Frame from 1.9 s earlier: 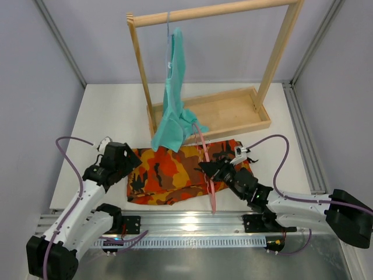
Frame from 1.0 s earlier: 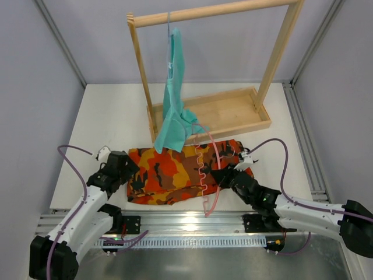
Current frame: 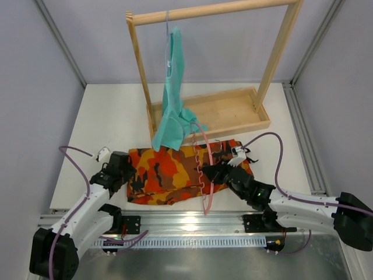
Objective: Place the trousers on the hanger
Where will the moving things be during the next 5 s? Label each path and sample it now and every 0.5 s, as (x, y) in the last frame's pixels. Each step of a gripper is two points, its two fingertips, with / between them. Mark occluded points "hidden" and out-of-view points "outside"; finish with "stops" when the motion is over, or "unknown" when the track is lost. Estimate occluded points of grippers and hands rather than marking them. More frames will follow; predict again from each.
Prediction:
orange camouflage trousers: (184, 173) (185, 172) (188, 171) (192, 172) (197, 172) (201, 173) (205, 172) (210, 172) (215, 171) stops
robot's left gripper: (124, 176)/(132, 169) (133, 168)/(133, 168) (140, 160)/(140, 159) (145, 159)/(145, 159) (161, 167)/(161, 166) (173, 166)/(173, 166) (184, 163)/(184, 163) (192, 161)/(192, 161) (200, 155)/(200, 155) (205, 155)/(205, 155) (201, 146)/(209, 143)
robot's right gripper: (204, 167)/(205, 168) (206, 169)/(207, 169) (204, 168)/(205, 168) (202, 170)/(203, 170) (203, 170)/(204, 170) (203, 170)/(204, 170) (202, 171)/(203, 171) (203, 171)/(204, 172) (206, 173)/(209, 174) (209, 176)/(210, 176) (209, 176)/(210, 176)

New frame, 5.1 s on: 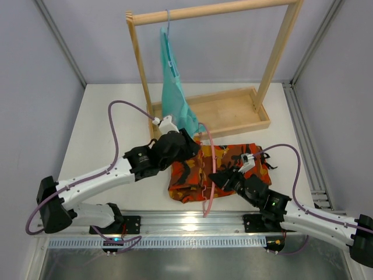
pink hanger: (208, 169) (206, 169) (206, 169) (208, 169) (208, 169) (203, 169) (201, 169) (200, 169) (199, 169) stops
robot's left gripper: (193, 149)/(199, 147) (186, 172)/(189, 171) (190, 161)/(198, 159) (199, 160)/(207, 160) (200, 161)/(208, 163) (199, 162)/(208, 164) (198, 166)/(207, 168) (199, 168)/(200, 168) (197, 166)/(199, 166) (196, 165)/(198, 165) (191, 166)/(193, 166)
robot's right gripper: (209, 176)/(210, 176) (204, 175)/(204, 175) (204, 176)/(205, 176) (203, 184)/(204, 184) (201, 185)/(202, 185) (195, 188)/(196, 188) (193, 189)/(194, 188) (198, 183)/(203, 183) (202, 174)/(209, 174) (195, 172)/(202, 172) (201, 171)/(201, 171)

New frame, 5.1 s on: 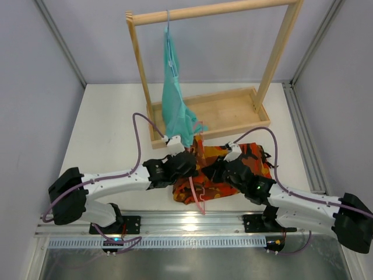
orange camouflage trousers: (219, 170) (223, 169) (224, 169) (225, 171) (226, 173) (222, 175) (217, 178) (217, 178) (219, 175) stops
pink hanger: (196, 168) (192, 169) (191, 173) (192, 174) (192, 176) (188, 178) (183, 179) (183, 180) (183, 180) stops
robot's left gripper: (191, 166)/(192, 166) (185, 170)/(187, 170) (183, 174)/(185, 173) (185, 178)/(187, 177) (186, 182)/(187, 182) (177, 185)/(178, 185) (177, 187)/(178, 186) (177, 188)/(178, 187) (177, 188)/(178, 187) (176, 189)/(177, 188) (182, 190)/(183, 188)
robot's right gripper: (203, 169)/(203, 169) (221, 170)/(221, 170) (233, 167)/(233, 167) (235, 174)/(235, 174) (240, 171)/(240, 171) (218, 168)/(231, 171) (211, 165)/(224, 166) (210, 162)/(210, 162) (225, 162)/(225, 162) (232, 163)/(232, 163) (232, 156)/(233, 157)

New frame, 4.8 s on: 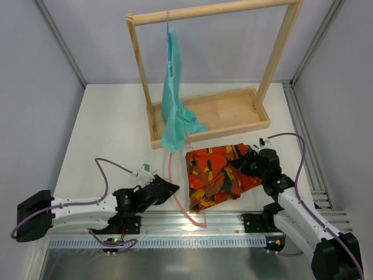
pink hanger: (183, 180) (189, 180) (187, 180) (186, 181) (188, 180) (188, 180) (188, 180) (188, 180) (188, 180) (191, 180) (196, 181)
robot's left gripper: (176, 189)/(178, 188) (184, 189)/(185, 188) (182, 191)/(184, 190) (179, 191)/(180, 190) (181, 191)/(183, 190) (183, 191)/(184, 189) (183, 191)/(184, 190) (183, 191)/(185, 189) (183, 191)/(185, 190) (186, 191)/(188, 190) (191, 191)/(193, 189)
robot's right gripper: (233, 162)/(234, 163) (234, 156)/(234, 156) (236, 153)/(237, 153) (243, 148)/(251, 152) (208, 175)/(214, 173) (209, 199)/(213, 199) (192, 202)/(195, 201) (203, 185)/(211, 184) (225, 156)/(239, 158) (225, 163)/(225, 163) (241, 145)/(242, 145)

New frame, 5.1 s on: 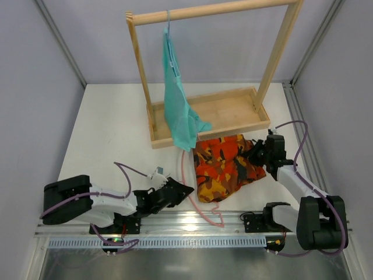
orange camouflage trousers: (226, 167) (216, 178) (216, 178) (214, 172) (217, 174) (216, 174) (216, 173) (214, 172) stops
pink hanger: (197, 181) (183, 191) (185, 190) (179, 187) (182, 188) (184, 187) (183, 186) (182, 186) stops
robot's left gripper: (191, 191)/(192, 189) (175, 196)/(176, 195) (179, 195)/(180, 194) (169, 192)/(170, 191) (171, 192)/(172, 191) (172, 190)/(173, 189) (172, 189)/(173, 188) (170, 189)/(171, 188) stops
robot's right gripper: (244, 155)/(244, 156) (234, 169)/(234, 169) (231, 169)/(231, 169) (231, 157)/(232, 158) (240, 168)/(240, 168) (245, 164)/(248, 166) (219, 159)/(225, 161) (189, 195)/(193, 195) (207, 166)/(212, 168) (236, 177)/(239, 180) (237, 171)/(241, 174)

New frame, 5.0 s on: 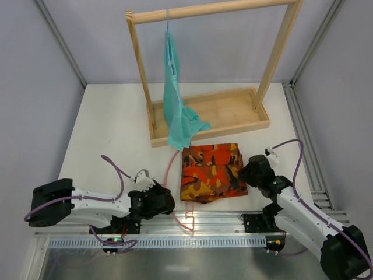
orange camouflage trousers: (213, 172) (209, 172) (206, 173) (204, 173) (200, 173) (199, 173) (200, 173) (201, 172) (200, 169) (202, 169) (216, 166)
pink hanger: (180, 187) (177, 187) (174, 187) (171, 187) (167, 187) (167, 187) (168, 187) (173, 185) (179, 182) (192, 180) (212, 173)
robot's left gripper: (168, 190)/(169, 190) (165, 188)/(166, 188) (162, 186)/(163, 185) (158, 186)/(159, 186) (154, 186)/(155, 186) (156, 184)/(157, 184) (159, 184)/(160, 183) (159, 183)/(160, 182) (167, 173)/(170, 172) (174, 164)/(184, 161) (174, 154)/(184, 151)
robot's right gripper: (240, 173)/(244, 176) (210, 174)/(217, 171) (184, 206)/(191, 197) (166, 215)/(173, 206) (163, 216)/(169, 206) (167, 213)/(175, 204) (160, 222)/(167, 212) (164, 219)/(168, 214) (177, 208)/(177, 208) (200, 200)/(201, 199) (224, 189)/(224, 189)

